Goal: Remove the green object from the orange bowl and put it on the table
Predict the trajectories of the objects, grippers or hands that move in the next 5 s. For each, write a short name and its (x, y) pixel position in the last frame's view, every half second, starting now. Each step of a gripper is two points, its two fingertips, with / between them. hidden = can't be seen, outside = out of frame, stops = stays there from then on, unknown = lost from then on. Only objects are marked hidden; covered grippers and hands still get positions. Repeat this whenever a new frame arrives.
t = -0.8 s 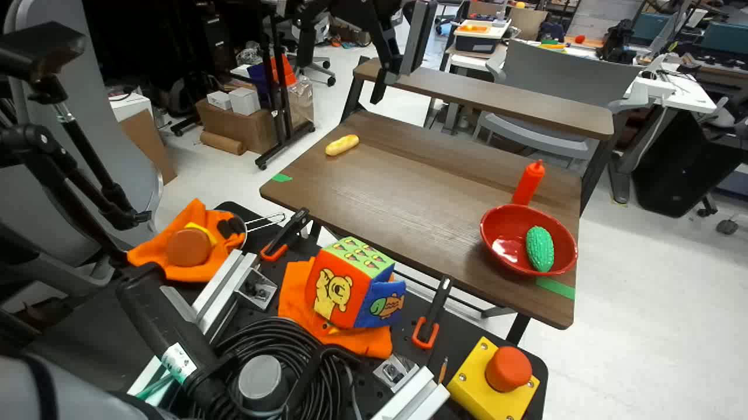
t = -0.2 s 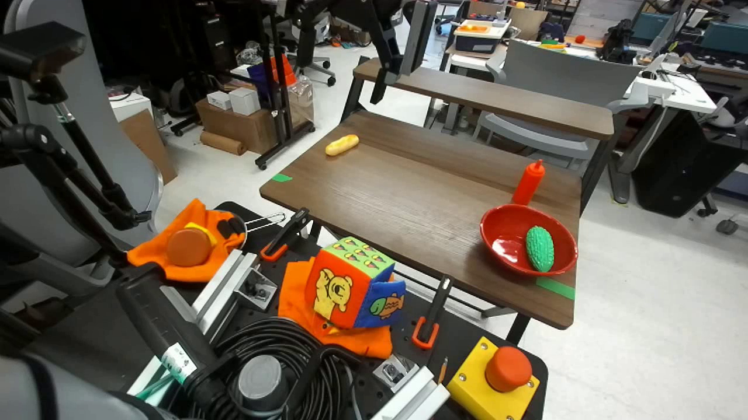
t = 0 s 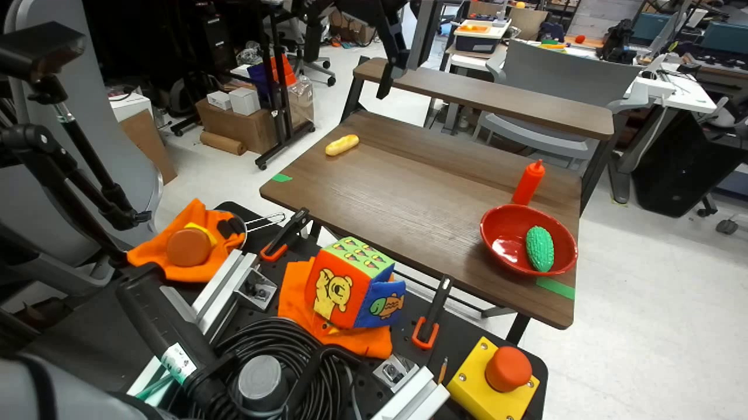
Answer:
gripper: (380, 93)/(314, 60) (472, 80)/(410, 50) (533, 128)/(476, 103) (553, 178)/(499, 157) (567, 217)/(513, 200) (569, 227)/(516, 214) (569, 241)/(516, 230) (570, 242)/(516, 234) (552, 236)/(500, 230) (555, 240)/(502, 236) (556, 251)/(502, 248)

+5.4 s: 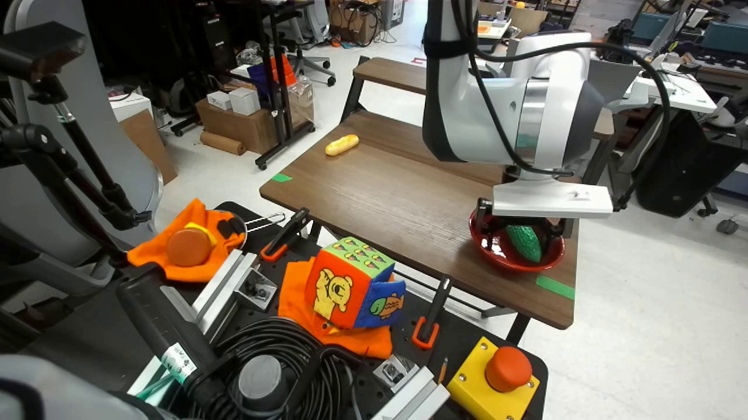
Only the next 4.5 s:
bumpy green toy gourd: (524, 240) (515, 235) (513, 234) (523, 210) (478, 149) (407, 116) (391, 145) (382, 171) stops
gripper: (543, 251)/(492, 248) (525, 248)/(501, 247) (524, 248)/(501, 248) (536, 226)/(510, 223) (487, 167)/(462, 162) (415, 132)/(394, 128) (382, 155)/(364, 151) (391, 184)/(375, 181) (393, 180)/(364, 172) (402, 141)/(362, 126)

